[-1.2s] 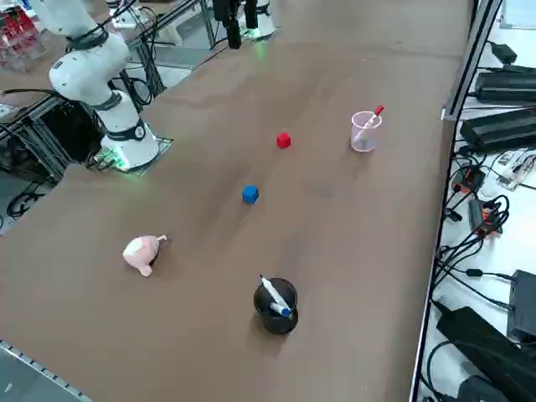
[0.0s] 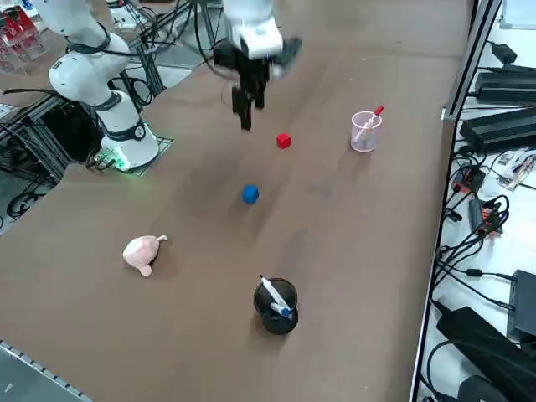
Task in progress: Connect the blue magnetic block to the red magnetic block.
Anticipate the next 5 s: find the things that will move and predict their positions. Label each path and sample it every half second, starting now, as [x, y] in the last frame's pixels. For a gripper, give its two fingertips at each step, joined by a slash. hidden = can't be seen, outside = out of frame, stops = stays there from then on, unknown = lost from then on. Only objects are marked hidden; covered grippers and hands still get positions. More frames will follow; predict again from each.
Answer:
blue cube block: [250, 194] [250, 194] [250, 194] [250, 194] [254, 192] [257, 191] [262, 187] [269, 183] [273, 180] stops
gripper: [246, 129]/[260, 108] [250, 176]/[262, 156] [250, 196]/[261, 175] [245, 204]/[257, 184] [245, 204]/[252, 191] [251, 200]/[256, 190] [264, 189]/[269, 179] [268, 187]/[273, 178] [270, 189]/[277, 173] [279, 168]/[286, 149] [285, 142]/[292, 126]

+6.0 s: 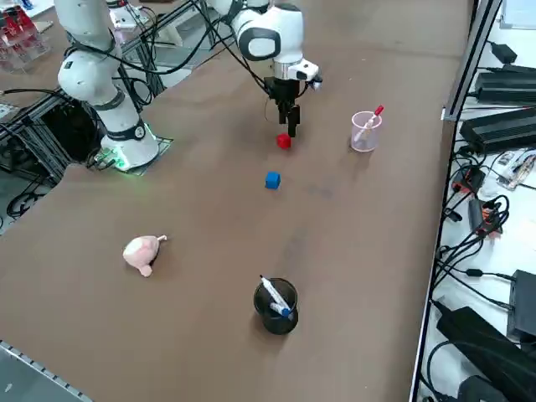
red cube block: [284, 141] [284, 141] [284, 141] [284, 141] [284, 141] [283, 140] [281, 138] [280, 137] [280, 147] [281, 157] [281, 167]
gripper: [292, 137]/[283, 124] [292, 139]/[282, 127] [292, 141]/[281, 129] [291, 145]/[280, 133] [288, 148]/[281, 140] [289, 145]/[285, 138] [281, 137]/[286, 131] [273, 142]/[285, 140] [272, 149]/[285, 150] [276, 161]/[289, 164] [276, 168]/[289, 171]

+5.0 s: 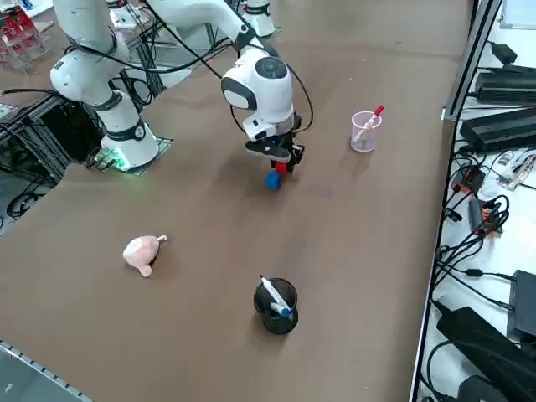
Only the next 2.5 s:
gripper: [276, 168]/[289, 171] [273, 171]/[286, 174] [270, 174]/[283, 178] [269, 170]/[292, 175] [272, 142]/[302, 143] [271, 118]/[303, 108]

